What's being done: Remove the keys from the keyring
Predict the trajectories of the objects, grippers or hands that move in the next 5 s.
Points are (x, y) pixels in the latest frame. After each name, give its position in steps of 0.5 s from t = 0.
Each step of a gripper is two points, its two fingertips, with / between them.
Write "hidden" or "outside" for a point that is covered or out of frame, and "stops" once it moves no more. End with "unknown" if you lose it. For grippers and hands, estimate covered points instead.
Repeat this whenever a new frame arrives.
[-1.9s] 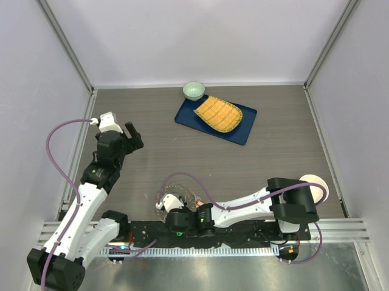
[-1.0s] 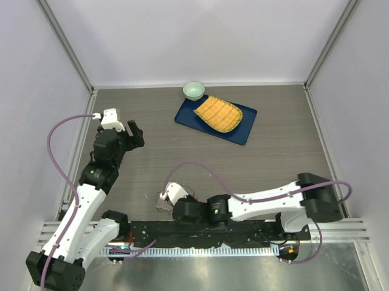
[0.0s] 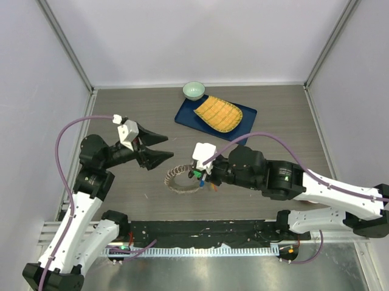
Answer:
large metal keyring with keys: (184, 179) (184, 176) (183, 185) (183, 189) (178, 190) (177, 194) (185, 189) (185, 185) (190, 191) (209, 221) (221, 233)
key with green tag: (197, 174) (194, 178) (193, 186) (192, 188) (193, 193) (194, 191) (192, 186) (190, 182) (193, 184) (209, 200) (210, 210)
robot's left gripper: (167, 138)/(173, 152) (182, 144)/(182, 163) (186, 153)/(183, 171) (190, 169)/(186, 182) (188, 177)/(187, 179) (186, 177)/(186, 177) (188, 175)/(188, 175) (188, 175)/(188, 175) (182, 158)/(183, 169) (180, 158)/(181, 171) (174, 156)/(181, 167)
robot's right gripper: (193, 166)/(193, 166) (191, 175)/(191, 175) (189, 181)/(189, 181) (188, 182)/(188, 182) (187, 183)/(187, 183) (188, 182)/(188, 182) (188, 179)/(188, 179) (188, 174)/(188, 174) (189, 169)/(189, 169) (188, 169)/(188, 169) (204, 164)/(205, 163)

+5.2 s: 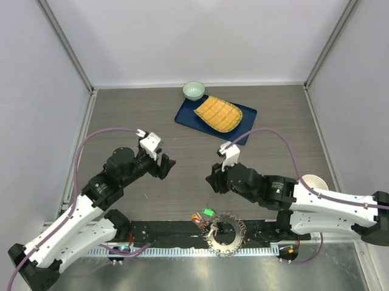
large metal keyring with keys: (225, 234) (225, 234) (225, 234) (225, 234) (227, 233) (226, 228) (213, 206) (212, 190) (210, 189) (209, 185) (211, 183)
key with green tag: (208, 213) (208, 213) (208, 213) (208, 213) (208, 214) (207, 216) hidden hidden hidden (208, 181) (207, 180)
robot's left gripper: (162, 150)/(176, 161) (148, 143)/(166, 152) (149, 143)/(166, 152) (149, 143)/(166, 153) (149, 143)/(166, 153) (150, 144)/(167, 154) (155, 143)/(171, 154) (175, 151)/(185, 165) (195, 167)/(196, 181) (206, 166)/(204, 180) (207, 172)/(204, 184)
robot's right gripper: (207, 178)/(212, 175) (216, 210)/(223, 206) (214, 216)/(219, 212) (217, 215)/(222, 212) (218, 214)/(220, 212) (216, 208)/(216, 208) (207, 188)/(207, 188) (211, 179)/(211, 179) (210, 180)/(210, 180) (210, 178)/(210, 178) (209, 176)/(209, 176)

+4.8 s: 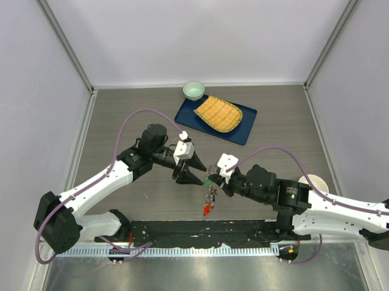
robot's left gripper: (206, 171)/(203, 183) (207, 171)/(205, 181) (208, 168)/(206, 178) (205, 171)/(203, 181) (205, 171)/(203, 181) (204, 168)/(203, 178) (204, 171)/(203, 180) (205, 175)/(205, 176) stops

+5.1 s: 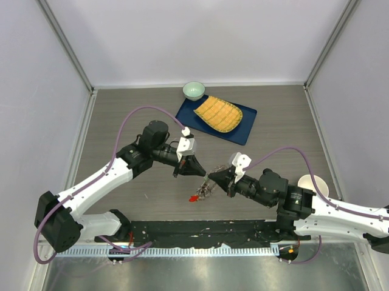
key with green tag: (207, 178) (207, 177) (206, 179) (206, 182) (206, 183) (205, 184) (204, 185) (204, 185) (202, 182) stops
robot's left gripper: (205, 174)/(205, 174) (206, 173)/(206, 173) (205, 171)/(205, 171) (199, 170)/(199, 180) (203, 174)/(200, 185) (205, 175)/(203, 185) (205, 180)/(204, 185) (205, 182)/(205, 182) (202, 178)/(202, 178) stops
robot's right gripper: (209, 175)/(209, 175) (210, 174)/(210, 174) (210, 177)/(210, 177) (209, 177)/(209, 177) (208, 179)/(208, 179) (207, 179)/(207, 179) (207, 179)/(207, 179) (208, 179)/(208, 179) (207, 177)/(207, 177) (205, 178)/(205, 178) (203, 183)/(210, 173)

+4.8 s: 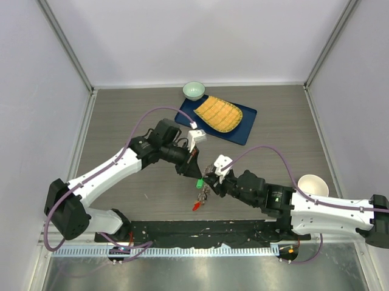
large metal keyring with keys: (205, 183) (205, 182) (203, 180) (204, 180) (205, 177) (205, 176) (205, 176) (204, 175) stops
key with green tag: (200, 182) (199, 181) (197, 180) (196, 178) (198, 176) stops
robot's left gripper: (202, 177)/(202, 177) (202, 176)/(202, 176) (199, 175)/(199, 175) (198, 172)/(198, 172) stops
robot's right gripper: (203, 178)/(206, 175) (208, 181)/(220, 168) (218, 164)/(229, 154) (212, 179)/(217, 169) (207, 180)/(210, 171) (206, 175)/(209, 169) (206, 172)/(206, 172) (205, 168)/(205, 168) stops

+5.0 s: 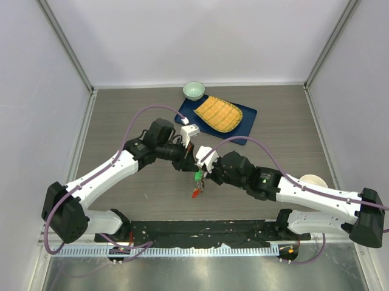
large metal keyring with keys: (202, 174) (202, 175) (200, 177) (201, 177) (204, 176) (204, 175) (204, 174) (204, 172) (207, 174) (216, 182) (226, 190)
key with green tag: (198, 175) (198, 175) (197, 175) (198, 175) (200, 175) (201, 175) (200, 174) (200, 174) (195, 175) (176, 174) (158, 174)
robot's left gripper: (199, 170)/(199, 170) (199, 169)/(199, 169) (198, 168)/(198, 168) (200, 169)/(200, 169) (200, 169)/(200, 169) (201, 168)/(201, 168) (201, 168)/(201, 168) (201, 168)/(201, 168) (202, 169)/(202, 169) (183, 152)/(183, 152) (152, 158)/(152, 158)
robot's right gripper: (204, 168)/(204, 168) (203, 168)/(203, 168) (212, 169)/(218, 162) (209, 175)/(213, 168) (207, 176)/(210, 170) (205, 174)/(207, 170) (205, 171)/(205, 171) (205, 166)/(205, 166) (205, 165)/(205, 165) (219, 152)/(219, 152) (230, 164)/(230, 164)

